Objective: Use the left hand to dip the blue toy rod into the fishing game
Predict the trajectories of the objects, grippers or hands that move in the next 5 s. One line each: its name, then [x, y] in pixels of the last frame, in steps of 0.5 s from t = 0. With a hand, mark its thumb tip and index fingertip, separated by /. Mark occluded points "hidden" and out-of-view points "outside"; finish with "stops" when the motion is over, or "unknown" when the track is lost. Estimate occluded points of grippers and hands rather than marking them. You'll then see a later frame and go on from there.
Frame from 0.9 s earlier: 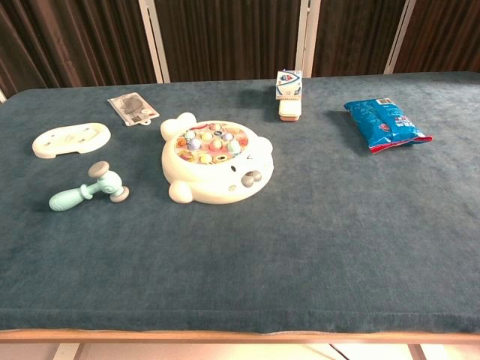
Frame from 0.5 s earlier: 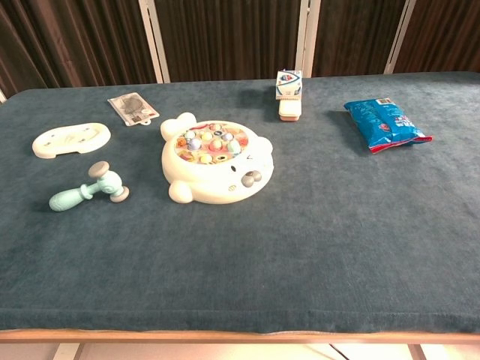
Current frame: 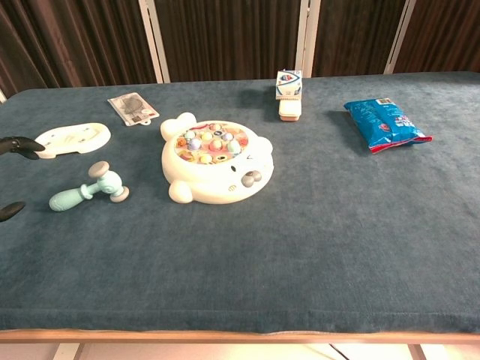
light blue toy hammer rod: [92, 189] [92, 189] [92, 189] [92, 189] [92, 189] [94, 189] [95, 187] [102, 175] [134, 133] [163, 116] [169, 123]
left robot hand: [25, 203]/[45, 148] [70, 205]/[83, 166] [88, 200]/[95, 167] [93, 200]/[98, 169] [100, 196]/[101, 169] [104, 195]/[104, 171] [106, 193]/[105, 170] [111, 180]/[110, 158] [143, 137]/[140, 114] [173, 119]/[167, 97] [180, 126]/[175, 105]

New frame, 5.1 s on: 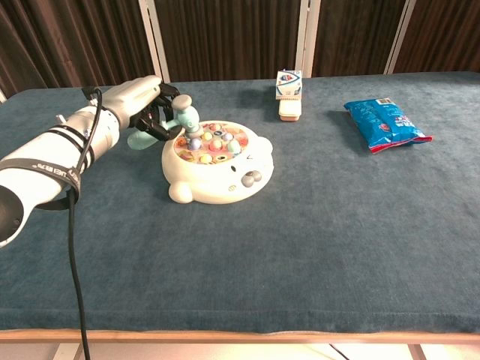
light blue toy hammer rod: [169, 124] [165, 130] [173, 130] [186, 132] [180, 139] [141, 154] [117, 175] [112, 185] stops
left robot hand: [180, 127]/[175, 106] [175, 133]/[172, 112] [182, 135]/[181, 112] [186, 144]/[194, 113] [182, 151]/[189, 122] [149, 161]/[150, 134] [129, 179]/[127, 155] [124, 190]/[123, 167] [122, 191]/[134, 162] [113, 191]/[135, 151] outside

